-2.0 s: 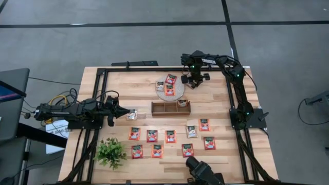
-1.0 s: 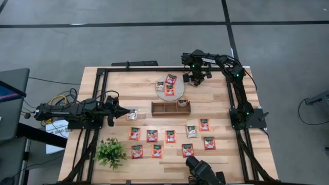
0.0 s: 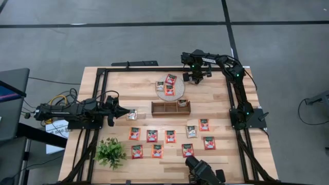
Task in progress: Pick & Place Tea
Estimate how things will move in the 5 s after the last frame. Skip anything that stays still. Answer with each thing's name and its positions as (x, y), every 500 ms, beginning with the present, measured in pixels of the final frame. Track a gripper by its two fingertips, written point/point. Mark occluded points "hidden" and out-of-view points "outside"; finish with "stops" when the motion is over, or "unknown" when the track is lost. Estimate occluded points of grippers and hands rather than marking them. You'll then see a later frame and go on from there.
robot's right gripper: (198, 83)/(198, 83) (203, 78)/(203, 78) (202, 72)/(202, 72) (193, 86)/(193, 86) (185, 102)/(185, 102) (184, 101)/(184, 101) (183, 101)/(183, 101) (183, 101)/(183, 101) (185, 99)/(185, 99) (184, 99)/(184, 99) (186, 101)/(186, 101)

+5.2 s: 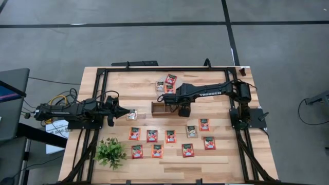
robot's right gripper: (186, 100)/(186, 100) (184, 99)/(184, 99) (186, 98)/(186, 98) (185, 99)/(185, 99) (185, 102)/(185, 99) (189, 104)/(190, 100) (196, 124)/(196, 120) (194, 129)/(194, 125) stops

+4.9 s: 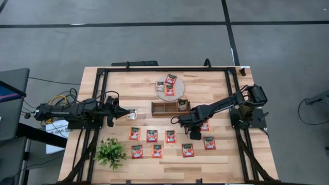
beige tea bag: (192, 132) (192, 131) hidden hidden hidden hidden hidden hidden hidden hidden (183, 105)
robot's right gripper: (194, 129)/(194, 126) (195, 129)/(195, 126) (196, 127)/(196, 127) (194, 120)/(194, 120) (187, 104)/(187, 104) (186, 100)/(186, 100) (185, 101)/(185, 101) (185, 101)/(185, 100) (185, 101)/(186, 99) (179, 82)/(180, 79) (198, 63)/(200, 61)

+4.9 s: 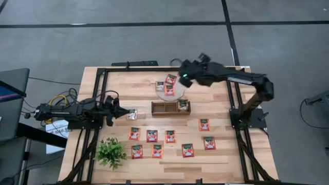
robot's left gripper: (130, 112)/(130, 112) (129, 106)/(129, 106) (128, 100)/(128, 100) (132, 96)/(132, 96) (136, 101)/(136, 101) (133, 104)/(133, 104) (131, 110)/(131, 110) (132, 110)/(132, 110) (132, 110)/(132, 110) (132, 110)/(132, 110) (133, 107)/(133, 107)
robot's right gripper: (190, 66)/(192, 64) (212, 67)/(214, 64) (218, 79)/(219, 77) (213, 90)/(214, 88) (213, 94)/(214, 92) (213, 94)/(213, 93) (212, 95)/(213, 94) (207, 101)/(208, 99) (206, 105)/(207, 103) (207, 112)/(207, 109) (210, 112)/(210, 110)

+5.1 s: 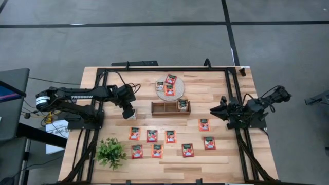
beige tea bag: (132, 115) (132, 115) (132, 115) (132, 115) (132, 115) (132, 114) (132, 113) (135, 107) (143, 94) (157, 92) (168, 92)
robot's left gripper: (133, 107)/(133, 107) (133, 109)/(133, 109) (132, 109)/(133, 111) (132, 109)/(133, 112) (132, 108)/(133, 111) (131, 109)/(132, 111) (132, 110)/(132, 110) (133, 104)/(133, 104) (141, 90)/(141, 90) (155, 89)/(155, 89) (165, 90)/(165, 90)
robot's right gripper: (210, 113)/(210, 111) (210, 113)/(210, 110) (210, 113)/(210, 110) (210, 113)/(210, 110) (210, 113)/(210, 110) (210, 113)/(210, 110) (210, 113)/(210, 110) (210, 113)/(210, 110) (212, 103)/(211, 102) (215, 93)/(215, 92) (213, 95)/(213, 94)

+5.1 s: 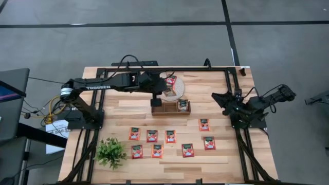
beige tea bag: (170, 91) (178, 90) (177, 91) (176, 91) (176, 91) (176, 91) (176, 91) (176, 90) (181, 97) (182, 101) (184, 104)
robot's left gripper: (167, 89)/(167, 89) (175, 87)/(175, 87) (174, 88)/(174, 88) (174, 88)/(174, 88) (174, 88)/(174, 88) (174, 88)/(174, 88) (175, 87)/(175, 87) (174, 82)/(174, 86) (154, 81)/(155, 85) (151, 89)/(152, 93) (144, 89)/(145, 92)
robot's right gripper: (211, 96)/(211, 94) (196, 93)/(197, 90) (182, 90)/(184, 84) (176, 89)/(178, 84) (177, 89)/(178, 86) (177, 89)/(177, 88) (178, 88)/(178, 88) (178, 87)/(178, 87) (181, 95)/(181, 95) (183, 101)/(183, 101) (185, 102)/(185, 102)

